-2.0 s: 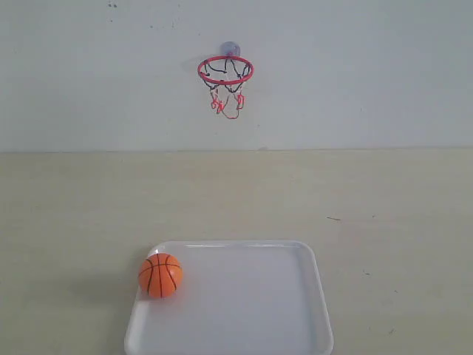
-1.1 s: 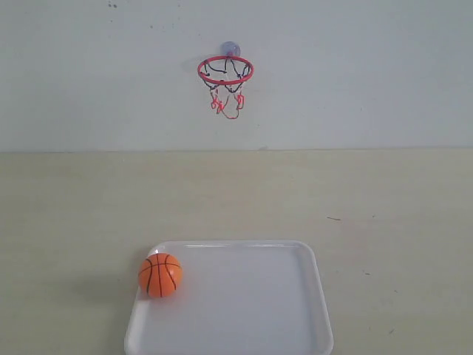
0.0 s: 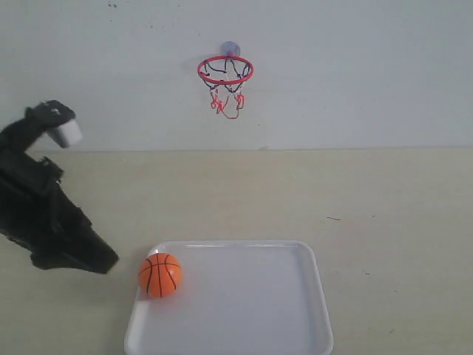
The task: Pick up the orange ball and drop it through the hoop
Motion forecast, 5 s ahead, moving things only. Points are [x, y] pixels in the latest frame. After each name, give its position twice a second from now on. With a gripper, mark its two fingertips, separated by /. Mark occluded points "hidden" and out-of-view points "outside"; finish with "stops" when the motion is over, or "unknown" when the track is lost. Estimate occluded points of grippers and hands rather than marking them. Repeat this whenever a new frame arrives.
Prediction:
small orange basketball: [160, 275] [160, 275] [160, 275] [163, 262] [181, 185] [199, 108] [217, 31] [217, 26] [239, 77] [268, 129] [280, 146]
robot's left gripper: [85, 228]/[109, 262] [126, 237]/[158, 283] [149, 262]/[174, 313] [156, 250]/[171, 278] [162, 48]/[182, 51] [188, 35]/[207, 37] [206, 31]/[227, 33] [209, 24]/[230, 27] [202, 23]/[230, 25] [195, 48]/[209, 47] [152, 86]/[153, 85]

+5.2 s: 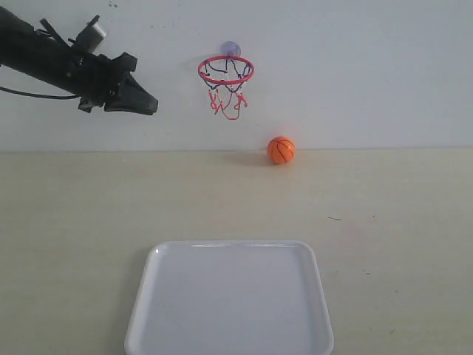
small orange basketball: [281, 150] [267, 162] [249, 178] [250, 186] [263, 186] [274, 176] [274, 177] [274, 178] stops
robot's left gripper: [156, 108]/[157, 107] [114, 215]/[116, 213] outside [62, 342]/[64, 342] outside outside outside outside stops

